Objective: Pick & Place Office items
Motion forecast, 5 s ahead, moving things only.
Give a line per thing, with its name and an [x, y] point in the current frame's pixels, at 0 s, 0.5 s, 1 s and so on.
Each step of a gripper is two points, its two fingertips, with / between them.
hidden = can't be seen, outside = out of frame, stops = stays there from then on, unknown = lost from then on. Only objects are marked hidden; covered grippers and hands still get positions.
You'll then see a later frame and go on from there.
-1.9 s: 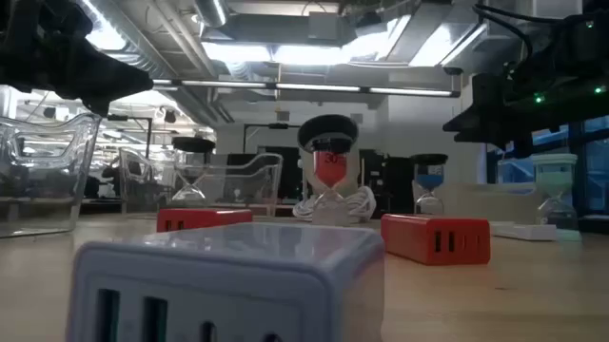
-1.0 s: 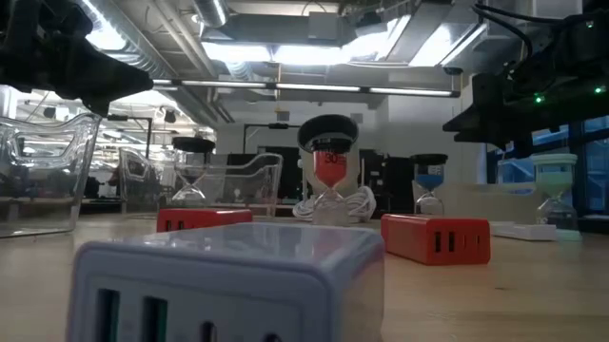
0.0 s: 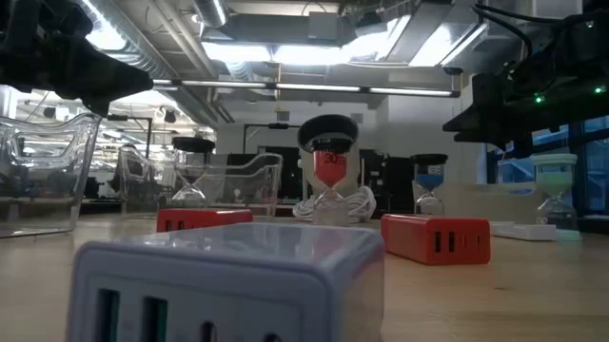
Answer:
robot's right gripper: [440, 126]/[451, 136] [440, 126]/[451, 136] [440, 126]/[451, 136] [440, 126]/[451, 136] [440, 126]/[451, 136] [440, 126]/[451, 136] [440, 126]/[451, 136] [436, 122]/[445, 135] [426, 99]/[432, 120] [465, 76]/[482, 107] [504, 121]/[522, 144]

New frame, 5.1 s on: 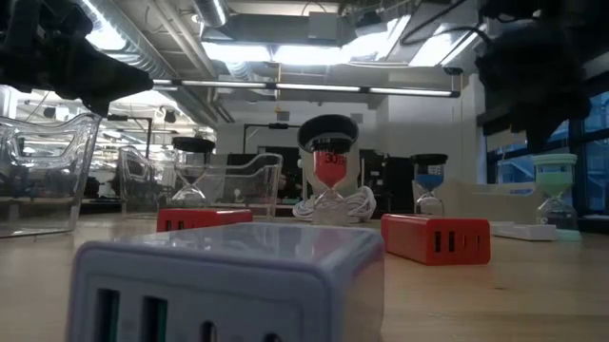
mint green hourglass: [556, 197] [556, 197] [561, 190] [566, 182] [527, 141] [485, 156] [477, 179] [475, 186] [459, 192] [448, 195] [443, 197]
robot's right gripper: [515, 134]/[531, 152] [530, 162]/[541, 166] [553, 175]/[559, 174] [560, 173]/[563, 173] [513, 109]/[523, 107] [472, 141]/[486, 136] [474, 174]/[486, 167] [469, 175]/[481, 169] [448, 175]/[460, 172] [440, 184]/[451, 181] [438, 185]/[450, 182]

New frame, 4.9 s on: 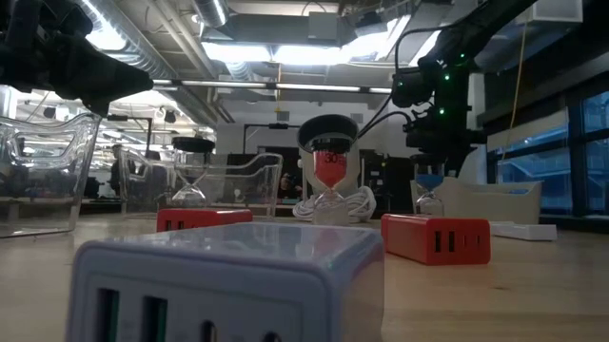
black hourglass with blue sand: [429, 192] [429, 192] [429, 192] [429, 192] [429, 192] [429, 192] [429, 192] [429, 192] [428, 186] [429, 159] [465, 130]
robot's right gripper: [438, 184]/[449, 181] [435, 183]/[453, 180] [423, 124]/[443, 127] [419, 96]/[432, 115] [416, 126]/[425, 136] [416, 166]/[425, 167] [417, 171]/[425, 173] [418, 171]/[425, 173] [420, 170]/[426, 173] [411, 126]/[417, 135] [443, 77]/[451, 89]

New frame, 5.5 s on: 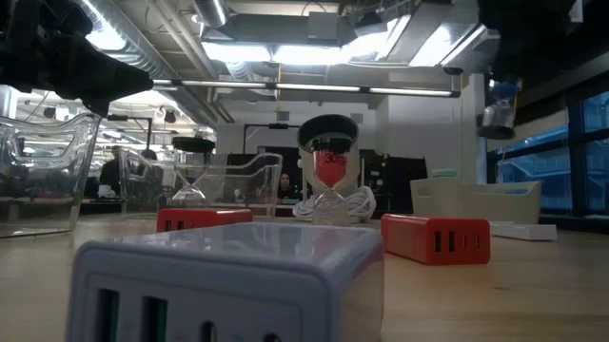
black hourglass with blue sand: [501, 102] [519, 108] [493, 131] [484, 166] [473, 190] [462, 197] stops
robot's right gripper: [495, 80]/[506, 88] [504, 91]/[520, 92] [478, 122]/[494, 119] [469, 168]/[487, 168] [457, 180]/[473, 179] [448, 183]/[465, 182] [442, 175]/[464, 173] [443, 136]/[463, 136] [457, 99]/[474, 107] [501, 72]/[526, 95] [597, 89]/outside

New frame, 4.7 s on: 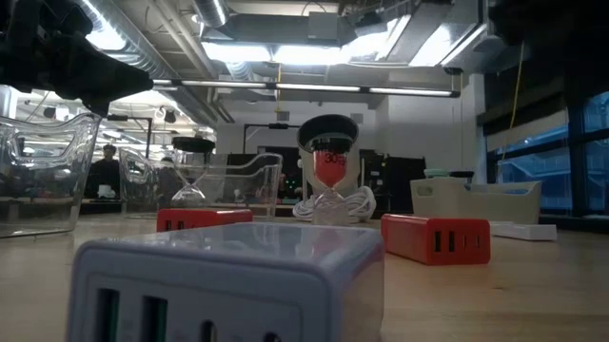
black hourglass with white sand: hidden hidden hidden hidden hidden [578, 150] [522, 139] [494, 152] [485, 170] [486, 173] [485, 190]
robot's right gripper: [540, 84]/[577, 108] outside outside outside outside [567, 115]/[590, 121] [512, 125]/[532, 126] [482, 146]/[501, 145] [474, 167]/[492, 165] [477, 173]/[495, 172] [478, 186]/[496, 184]

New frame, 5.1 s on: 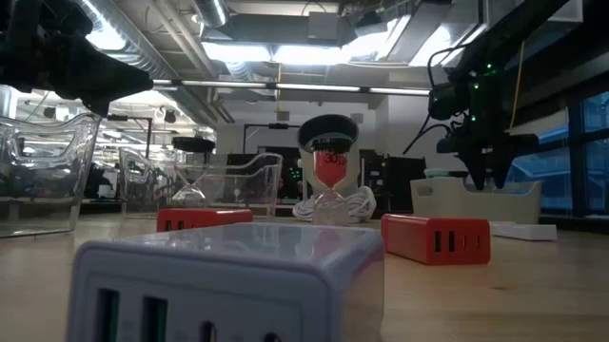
robot's left gripper: [153, 84]/[149, 79] [153, 84]/[149, 79] [153, 84]/[149, 79] [153, 84]/[149, 79] [157, 73]/[155, 65] [157, 74]/[157, 66] [157, 79]/[157, 71] [156, 80]/[157, 73] [157, 78]/[157, 70] [166, 47]/[156, 21] [230, 17]/outside
robot's right gripper: [478, 186]/[496, 184] [473, 186]/[498, 183] [462, 139]/[487, 140] [444, 85]/[466, 92] [434, 63]/[453, 75] [429, 68]/[449, 81] [433, 49]/[449, 70] [441, 25]/[453, 52] [439, 26]/[450, 47] stops

